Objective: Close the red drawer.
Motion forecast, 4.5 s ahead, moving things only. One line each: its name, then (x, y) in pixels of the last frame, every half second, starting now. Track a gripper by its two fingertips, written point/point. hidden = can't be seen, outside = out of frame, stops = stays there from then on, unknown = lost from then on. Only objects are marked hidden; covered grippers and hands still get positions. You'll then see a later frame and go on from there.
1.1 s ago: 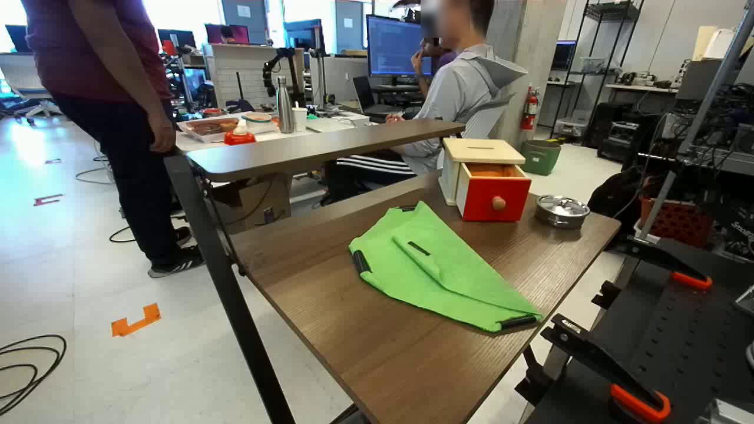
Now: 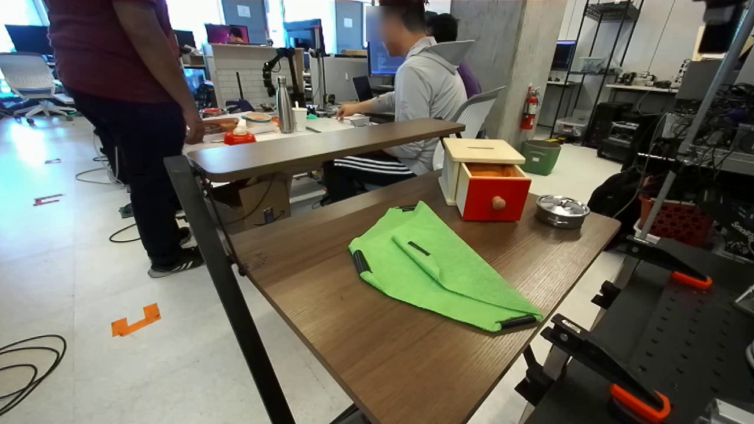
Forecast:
black robot gripper: outside outside (515, 166)/(573, 168) (484, 180)/(539, 182) (467, 190)/(520, 192) (468, 192)/(521, 195) (474, 188)/(525, 192) (473, 185)/(522, 189) (469, 178)/(517, 181) (466, 173)/(513, 177)

